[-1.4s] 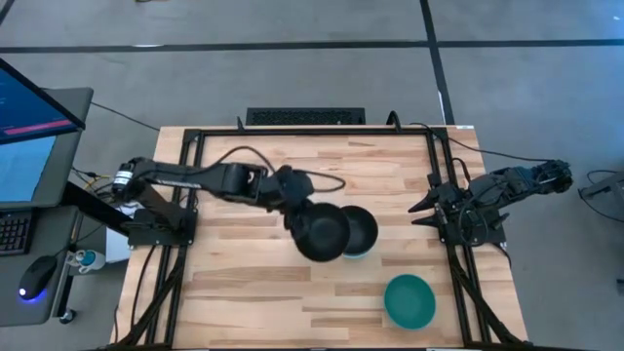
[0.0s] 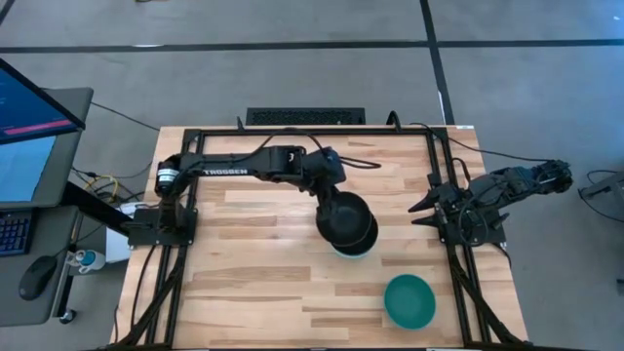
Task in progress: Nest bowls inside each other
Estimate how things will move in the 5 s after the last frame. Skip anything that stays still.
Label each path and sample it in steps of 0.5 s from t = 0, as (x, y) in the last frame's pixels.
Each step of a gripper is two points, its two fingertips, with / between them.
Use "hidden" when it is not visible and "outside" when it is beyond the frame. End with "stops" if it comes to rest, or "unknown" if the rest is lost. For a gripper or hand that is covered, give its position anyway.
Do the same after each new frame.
black bowl: (343, 218) (346, 224) (349, 230) (351, 235) stops
robot's left gripper: (338, 195)/(338, 195) (347, 203)/(347, 203) (348, 210)/(348, 212) (351, 211)/(352, 216) (344, 209)/(345, 216) (348, 211)/(349, 219) (322, 211)/(324, 216) (264, 208)/(266, 213) (245, 221)/(247, 223) (271, 243)/(271, 247) (286, 239)/(285, 242)
robot's right gripper: (411, 223)/(408, 212) (411, 224)/(407, 212) (410, 224)/(407, 212) (410, 224)/(407, 212) (413, 228)/(410, 218) (424, 252)/(419, 242) (421, 260)/(415, 250) (423, 264)/(415, 254) (403, 266)/(397, 255) (393, 273)/(388, 262) (398, 274)/(394, 264)

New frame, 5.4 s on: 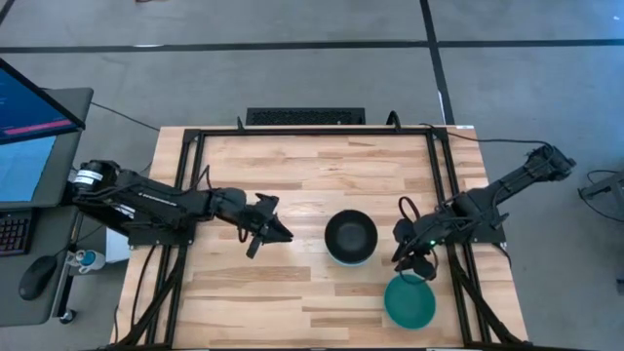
green bowl: (409, 301) (409, 301) (409, 301) (409, 301) (409, 301) (409, 300) (407, 296) (402, 290) (384, 252) (362, 235) (352, 234)
robot's right gripper: (396, 271)/(393, 261) (416, 277)/(412, 266) (412, 281)/(409, 270) (411, 283)/(408, 273) (407, 280)/(404, 270) (403, 283)/(401, 273) (400, 277)/(400, 276) (396, 267)/(396, 266) (387, 229)/(387, 228) (364, 204)/(364, 203) (353, 206)/(353, 206)

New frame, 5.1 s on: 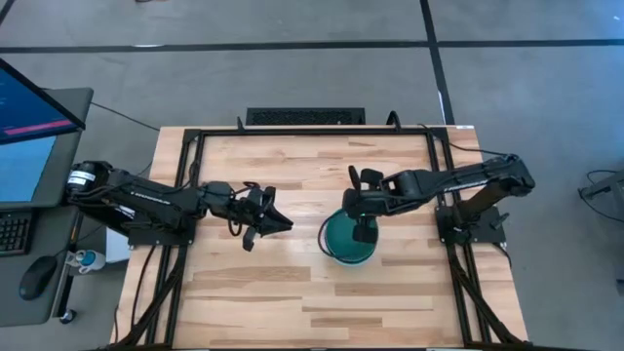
light blue bowl with dark interior: (351, 240) (359, 246) (359, 248) (358, 252) hidden hidden hidden hidden hidden hidden hidden
green bowl: (351, 235) (359, 243) (359, 245) (358, 250) stops
robot's left gripper: (293, 225)/(292, 228) (291, 224)/(290, 227) (291, 224)/(290, 227) (291, 224)/(290, 227) (292, 223)/(291, 226) (291, 221)/(290, 224) (258, 176)/(256, 181) (228, 173)/(226, 178) (204, 173)/(203, 177) (206, 191)/(204, 196) (215, 197)/(214, 201)
robot's right gripper: (353, 209)/(353, 208) (360, 217)/(360, 216) (360, 224)/(360, 218) (356, 227)/(356, 221) (349, 229)/(349, 222) (356, 228)/(354, 220) (386, 212)/(384, 204) (414, 198)/(411, 190) (445, 185)/(442, 177) (442, 195)/(439, 188) (437, 203)/(435, 196)

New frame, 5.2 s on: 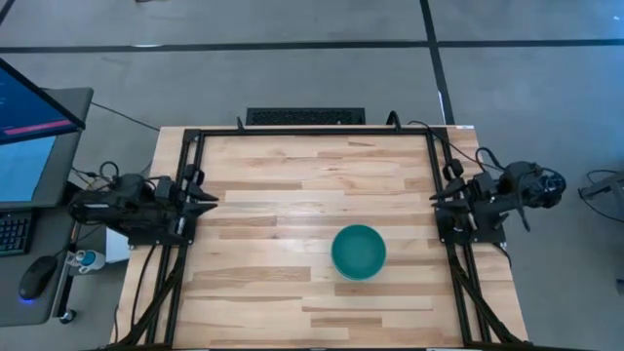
robot's left gripper: (220, 200)/(219, 204) (228, 206)/(227, 210) (229, 207)/(228, 211) (231, 210)/(230, 214) (236, 219)/(235, 223) (236, 223)/(234, 227) (243, 216)/(242, 219) stops
robot's right gripper: (433, 206)/(430, 199) (429, 208)/(426, 201) (408, 215)/(406, 208) (400, 219)/(398, 213) (398, 220)/(396, 214) (397, 221)/(395, 214) stops

